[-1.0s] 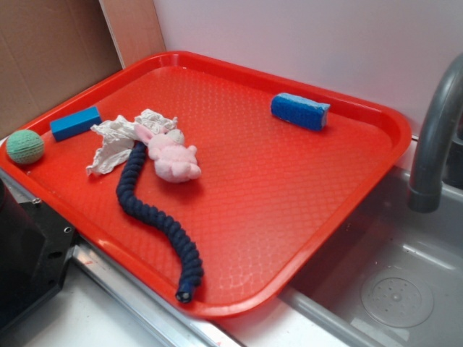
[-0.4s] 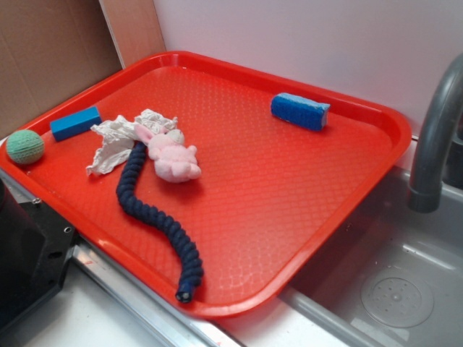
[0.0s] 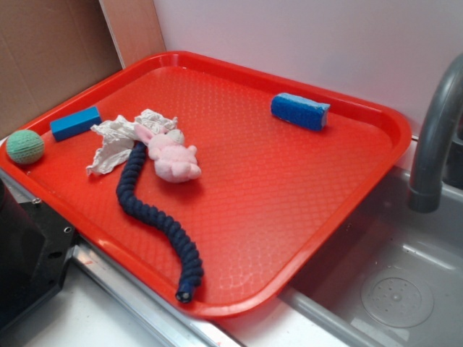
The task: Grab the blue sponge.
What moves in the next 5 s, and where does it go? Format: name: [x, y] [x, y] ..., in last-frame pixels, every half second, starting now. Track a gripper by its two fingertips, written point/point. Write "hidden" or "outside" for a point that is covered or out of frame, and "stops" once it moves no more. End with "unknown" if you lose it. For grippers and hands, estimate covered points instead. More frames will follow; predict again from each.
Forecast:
blue sponge: [300, 111] [300, 111] [300, 111] [300, 111] [300, 111] [300, 111] [300, 111] [271, 115] [224, 121] stops
robot's right gripper: outside outside/[80, 2] [136, 5]/[149, 29] [208, 40]/[199, 78] [260, 69]/[251, 110] [284, 87]/[275, 128] [299, 92]/[291, 131] [257, 103]/[254, 124] [194, 94]/[192, 108] [220, 79]/[210, 108] [225, 116]/[216, 144]

